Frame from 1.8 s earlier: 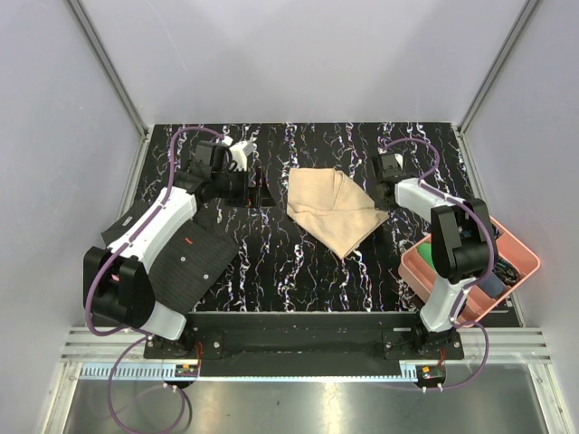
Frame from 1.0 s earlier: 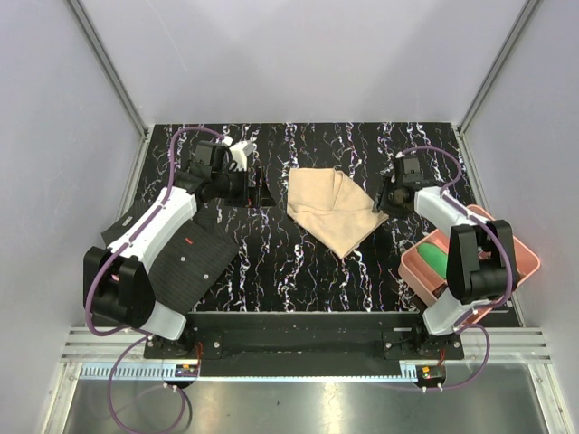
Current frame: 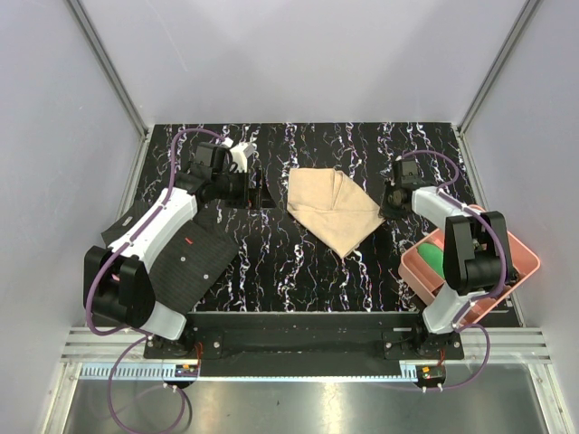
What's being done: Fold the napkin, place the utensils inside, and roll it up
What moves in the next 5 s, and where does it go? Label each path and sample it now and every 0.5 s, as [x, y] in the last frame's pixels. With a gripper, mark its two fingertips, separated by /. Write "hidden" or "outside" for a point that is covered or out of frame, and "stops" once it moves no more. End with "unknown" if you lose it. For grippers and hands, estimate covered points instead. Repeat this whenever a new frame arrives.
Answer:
beige cloth napkin: [333, 208] [333, 208] [333, 208] [333, 208] [324, 213] [309, 222] stops
robot's left gripper: [254, 205]/[275, 205] [254, 205]/[275, 205] [254, 205]/[275, 205] [256, 206]/[277, 205] [262, 218]/[280, 212] [259, 211]/[277, 203] [247, 216]/[266, 208] [245, 230]/[265, 222] [246, 232]/[265, 223] [248, 233]/[266, 225] [253, 239]/[271, 231]
robot's right gripper: [381, 215]/[385, 216] [375, 213]/[394, 218] [367, 199]/[390, 203] [360, 199]/[381, 204] [357, 211]/[376, 220] [321, 243]/[340, 251] [327, 258]/[349, 263] [331, 260]/[343, 262] [331, 264]/[338, 266] [333, 264]/[333, 264] [333, 252]/[333, 252]

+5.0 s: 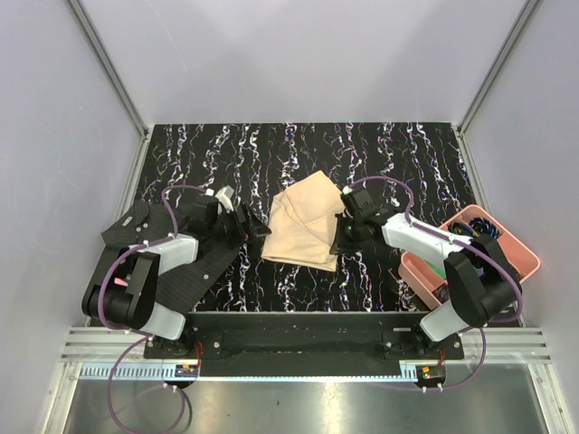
robot's left gripper: [252, 238]/[270, 230] [258, 248]/[274, 241] [268, 252]/[273, 250] [273, 250]/[273, 250] [274, 248]/[274, 248] [273, 248]/[273, 248] [272, 246]/[272, 246] [273, 243]/[273, 243] [261, 242]/[275, 234] [249, 249]/[266, 243] [252, 247]/[269, 243]
robot's right gripper: [332, 252]/[332, 252] [337, 260]/[337, 260] [331, 258]/[348, 259] [304, 248]/[324, 237] [270, 265]/[287, 247] [275, 261]/[290, 245] [291, 261]/[305, 248] [302, 258]/[302, 258] [299, 263]/[299, 263] [297, 259]/[297, 259] [294, 259]/[294, 259]

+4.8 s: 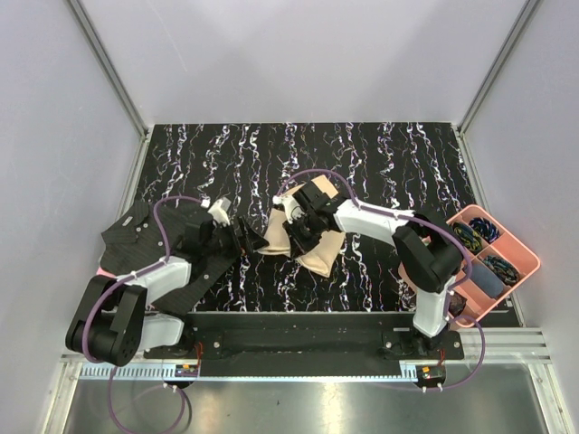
robot's left gripper: [250, 247]/[268, 242] [255, 243]/[271, 239] [263, 246]/[268, 244] [251, 231]/[270, 228] [261, 246]/[279, 247] [277, 256]/[293, 255] [285, 243]/[300, 240] [278, 237]/[292, 233] [276, 235]/[291, 232] [275, 233]/[290, 230] [275, 231]/[290, 227]
robot's right gripper: [293, 256]/[293, 256] [295, 259]/[295, 259] [296, 259]/[296, 259] [294, 255]/[294, 255] [298, 251]/[298, 251] [298, 251]/[298, 251] [298, 251]/[298, 251] [298, 251]/[298, 251] [298, 252]/[298, 252] [296, 248]/[305, 249] [305, 254]/[318, 247]

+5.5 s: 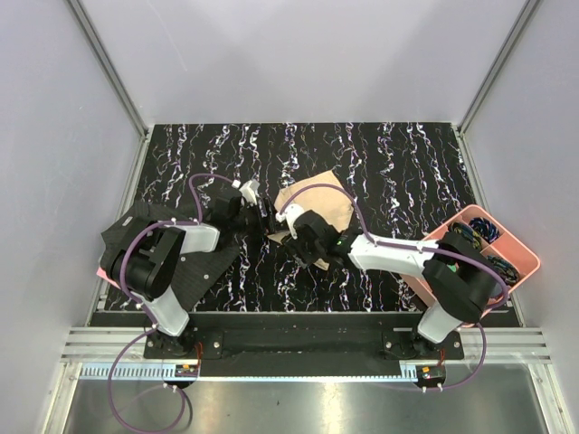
beige cloth napkin: [313, 219] [313, 220] [312, 226] [313, 228] [315, 226] [316, 226] [316, 226] [316, 226] [313, 229] stops
robot's left gripper: [275, 231]/[290, 227] [274, 231]/[290, 227] [263, 229]/[280, 224] [255, 234]/[274, 232] [260, 238]/[278, 237] [268, 231]/[281, 231] [278, 231]/[278, 231] [278, 233]/[278, 233] [274, 240]/[274, 240] stops
robot's right gripper: [297, 255]/[308, 243] [304, 255]/[306, 252] [298, 260]/[298, 260] [301, 261]/[301, 261] [305, 258]/[305, 258] [305, 258]/[305, 258] [305, 257]/[305, 257] [301, 237]/[312, 232] [287, 252]/[299, 239] [289, 259]/[302, 247] [301, 293]/[315, 283]

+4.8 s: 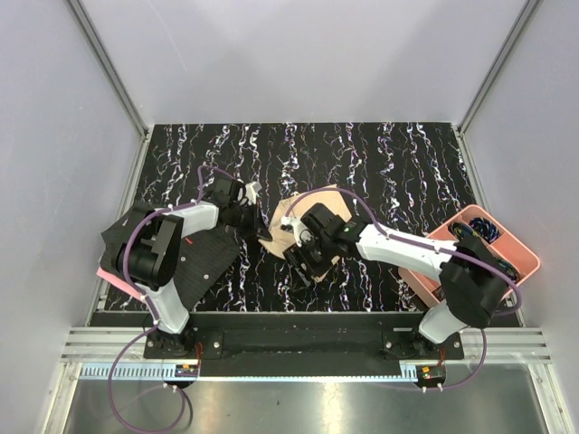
beige cloth napkin: [311, 231] [310, 231] [310, 230] [309, 230] [308, 230] [308, 230] [309, 230] [308, 235] [308, 243] stops
robot's left gripper: [271, 238]/[271, 238] [270, 239]/[270, 239] [269, 239]/[269, 239] [269, 240]/[269, 240] [268, 238]/[268, 238] [268, 238]/[268, 238] [269, 237]/[269, 237] [260, 231]/[274, 228] [252, 240]/[267, 237] [265, 239]/[276, 235] [276, 244]/[276, 244]
robot's right gripper: [293, 289]/[306, 278] [305, 287]/[319, 277] [317, 277]/[322, 274] [321, 274]/[326, 271] [294, 254]/[309, 243] [277, 259]/[289, 244] [282, 258]/[290, 247] [283, 258]/[286, 255] [288, 267]/[289, 266] stops

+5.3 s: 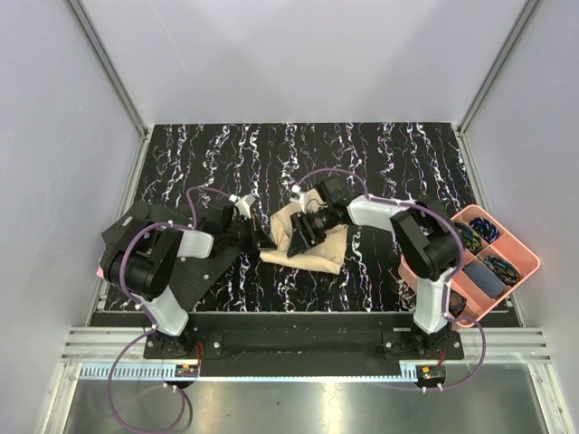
robot's left gripper: [277, 246]/[277, 246] [277, 247]/[277, 247] [276, 247]/[276, 247] [276, 246]/[277, 245] [260, 234]/[276, 231] [257, 241]/[273, 240] [268, 245]/[282, 246] [272, 248]/[281, 249] [277, 249]/[277, 249] [279, 245]/[279, 245] [277, 244]/[277, 244]
robot's right gripper: [288, 255]/[297, 252] [279, 273]/[288, 256] [285, 272]/[292, 254] [288, 263]/[291, 256] [287, 265]/[289, 262] [287, 268]/[289, 266] [288, 266]/[289, 265] [288, 264]/[290, 264] [287, 258]/[294, 254] [307, 253]/[323, 241] [313, 260]/[329, 250]

